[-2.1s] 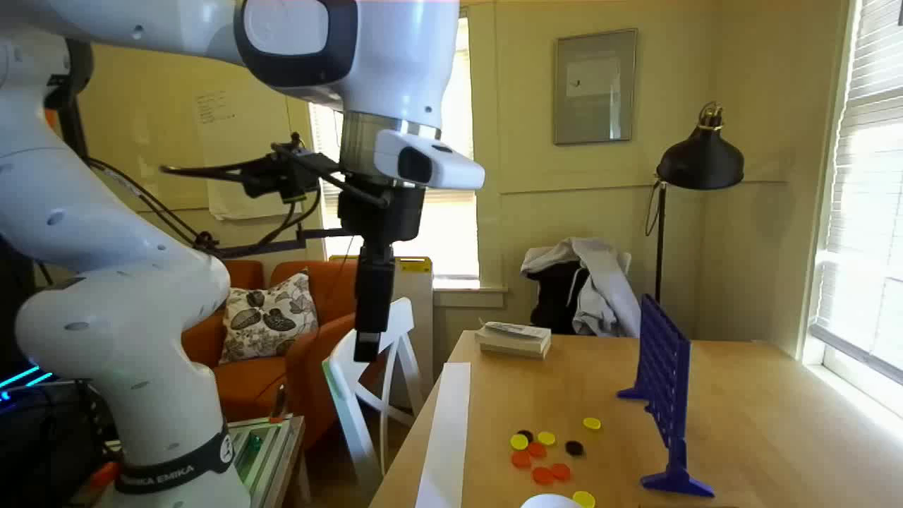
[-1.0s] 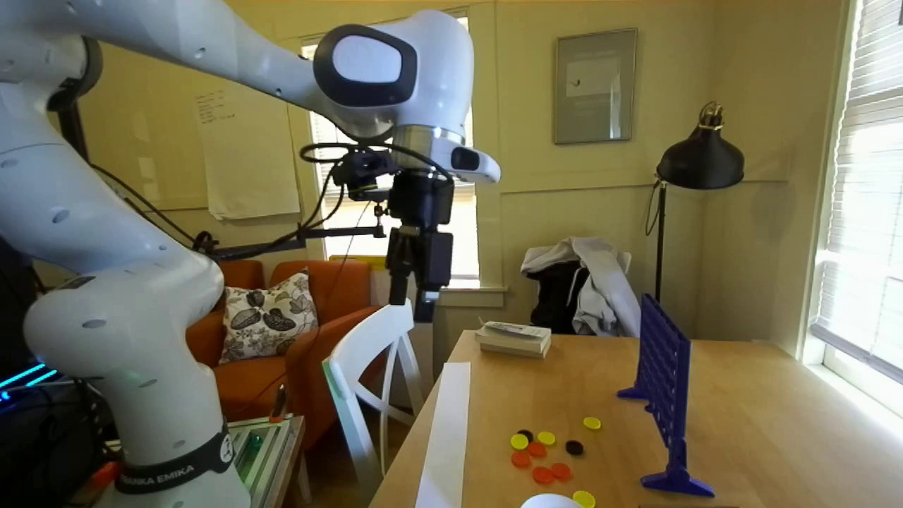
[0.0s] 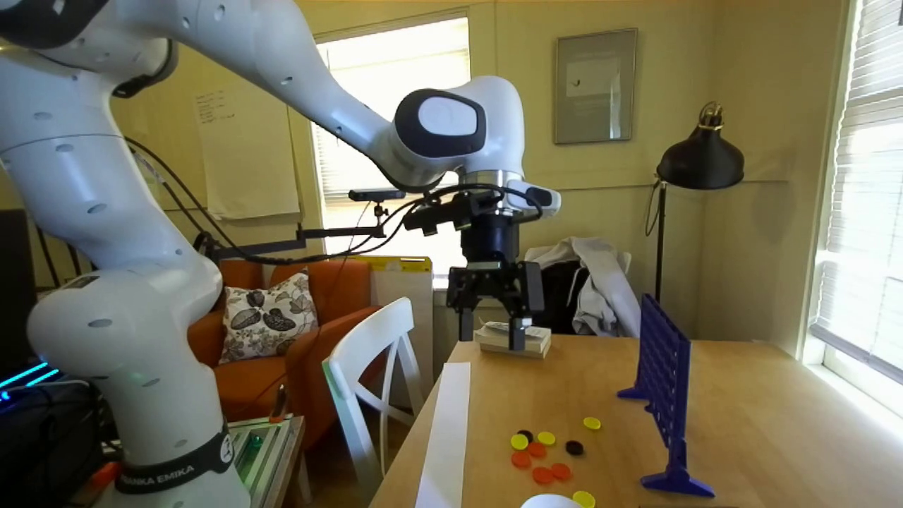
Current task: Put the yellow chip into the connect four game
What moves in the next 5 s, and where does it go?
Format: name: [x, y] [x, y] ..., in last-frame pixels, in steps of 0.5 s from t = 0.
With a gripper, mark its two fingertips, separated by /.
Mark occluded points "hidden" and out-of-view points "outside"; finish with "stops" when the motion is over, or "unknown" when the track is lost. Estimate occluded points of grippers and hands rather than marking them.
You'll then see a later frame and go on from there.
white cup: [552, 505] [552, 505] [552, 505] [552, 505] [552, 505] [552, 505] [554, 505] [550, 503] [528, 503] stops
gripper: [518, 349]/[471, 342] [520, 350]/[475, 343] [558, 375]/[524, 362] [553, 436]/[531, 403] [551, 446]/[530, 411] [554, 474]/[532, 436] outside/[539, 466] outside/[562, 471] [592, 495]/[561, 456] [595, 494]/[563, 455] outside/[566, 479]

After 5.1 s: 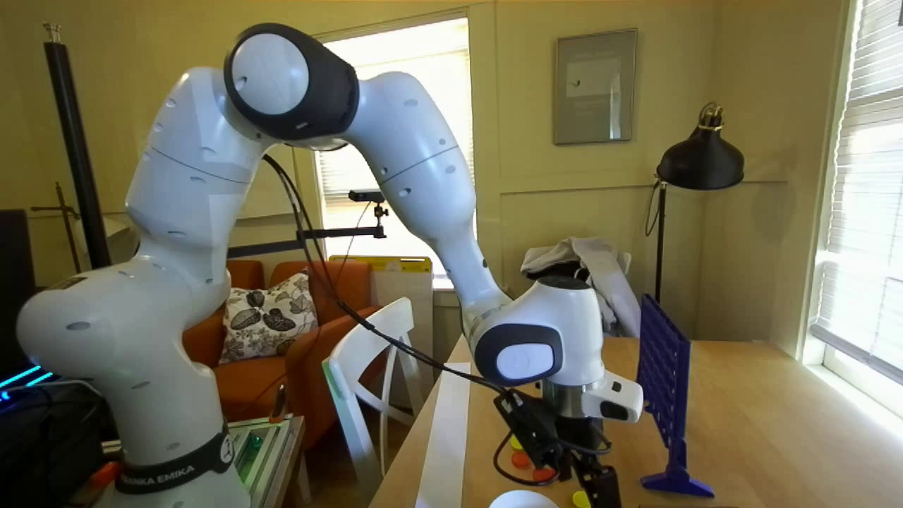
yellow chip: [584, 500] [584, 500] [584, 500] [584, 500] [583, 500] [581, 494] [583, 458] [592, 394] [613, 357] [624, 341] [630, 337]
gripper: outside/[567, 481] outside/[579, 485] outside/[594, 491] outside/[584, 478] outside/[581, 486] outside/[582, 494] [598, 454]/[585, 443] [608, 397]/[595, 390] [628, 354]/[613, 352] [641, 335]/[625, 335] [642, 334]/[627, 334]

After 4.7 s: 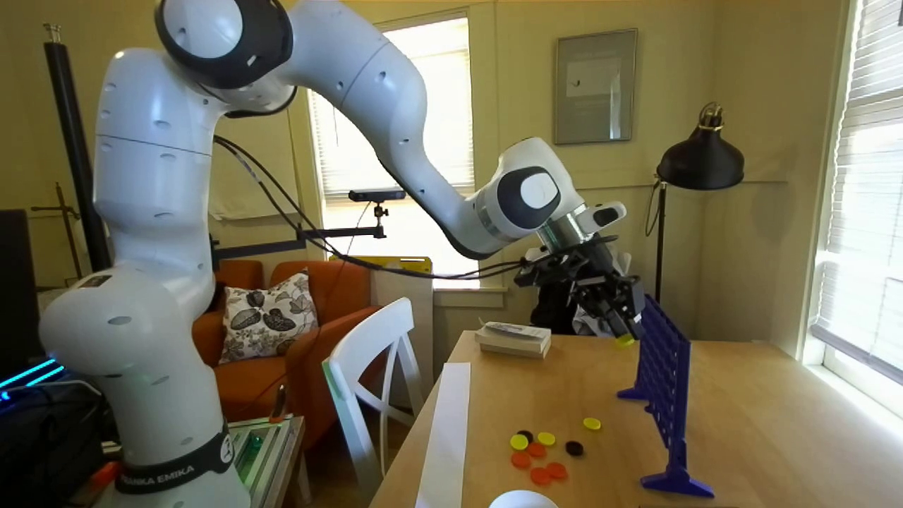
yellow chip: [625, 340] [633, 336] [645, 319] [655, 302] [659, 292] [662, 292] [665, 294] [668, 296] [670, 298] [668, 305] [667, 306]
gripper: [640, 335]/[625, 335] [648, 331]/[632, 332] [660, 312]/[645, 317] [666, 294]/[652, 297] [672, 282]/[657, 285] [673, 284]/[658, 286] [680, 284]/[665, 287] [685, 286]/[670, 288] [683, 289]/[668, 291] [678, 296]/[664, 297] [678, 300]/[664, 300]

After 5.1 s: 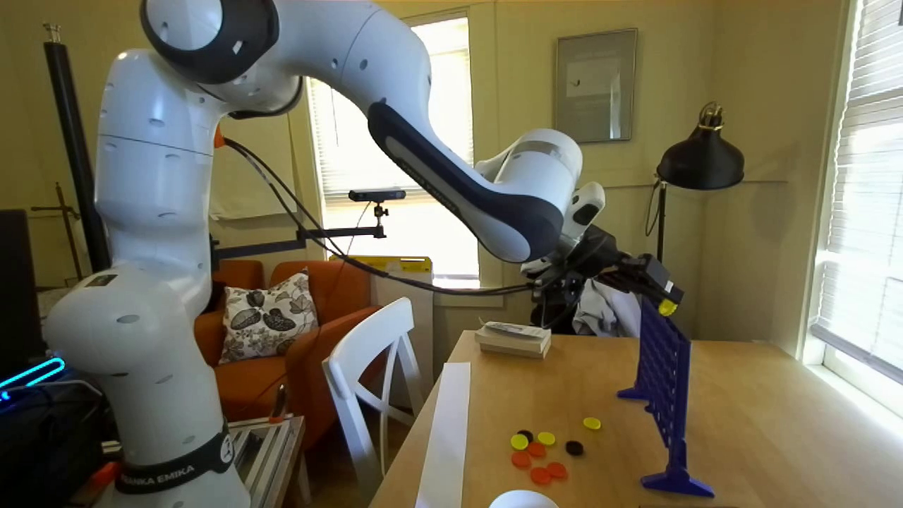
yellow chip: [667, 306] [667, 302] [669, 293] [668, 297] [672, 304] [676, 317] [682, 324] stops
gripper: [678, 299]/[664, 299] [678, 295]/[664, 295] [678, 284]/[666, 283] [679, 289]/[669, 285] [681, 296]/[670, 292] [686, 312]/[675, 306] [692, 319]/[681, 312] stops

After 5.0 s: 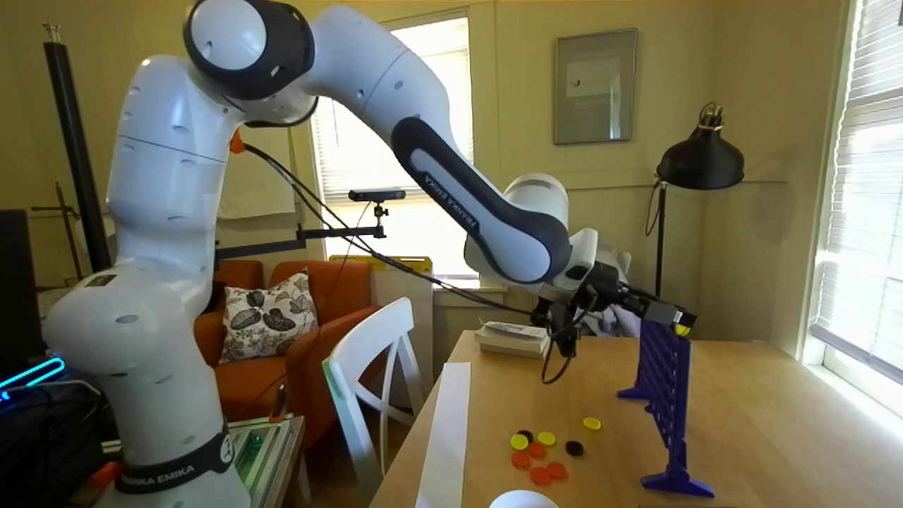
gripper: [691, 321]/[681, 315] [692, 321]/[681, 315] [693, 321]/[682, 314] [692, 322]/[681, 316] [691, 326]/[681, 320] [693, 329]/[676, 318] [692, 330]/[666, 313] [691, 320]/[666, 301] [681, 303]/[659, 281] [659, 307]/[646, 281] [640, 312]/[631, 283]

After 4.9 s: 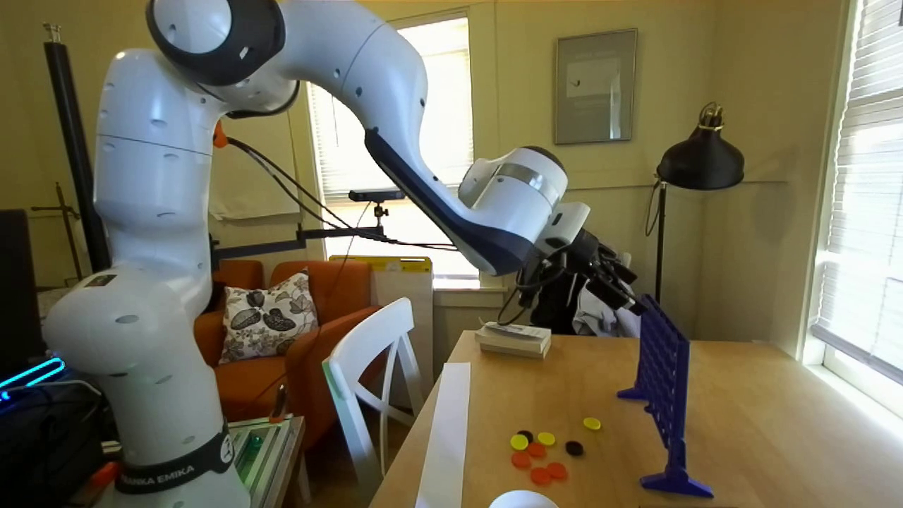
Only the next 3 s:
gripper: [642, 310]/[632, 281] [621, 331]/[617, 301] [602, 318]/[604, 287] [577, 317]/[586, 289] [557, 309]/[564, 286] [552, 302]/[552, 282] [557, 300]/[552, 281]

